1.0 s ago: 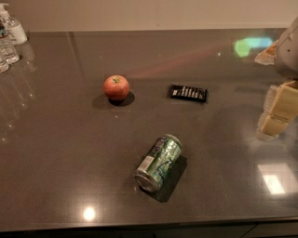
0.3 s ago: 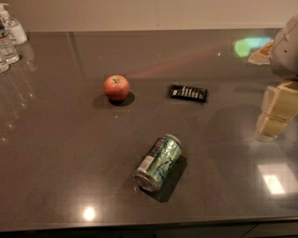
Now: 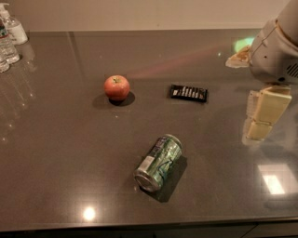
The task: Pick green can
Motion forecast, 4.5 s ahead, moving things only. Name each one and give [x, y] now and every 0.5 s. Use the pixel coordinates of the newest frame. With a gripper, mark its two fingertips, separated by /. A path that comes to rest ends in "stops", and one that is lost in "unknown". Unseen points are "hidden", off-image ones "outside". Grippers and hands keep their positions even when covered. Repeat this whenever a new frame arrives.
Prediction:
green can: [158, 163] [158, 163] [158, 163] [158, 163] [158, 163] [158, 163] [158, 160] [159, 155] [162, 137] [165, 109]
robot gripper: [226, 65]/[248, 144] [193, 77]/[230, 154] [163, 93]/[215, 165] [147, 109]/[207, 175] [136, 125]/[202, 184] [135, 139]/[191, 186] [138, 143]/[183, 180] [144, 142]/[177, 171] [150, 125]/[178, 152] [153, 96]/[180, 123]

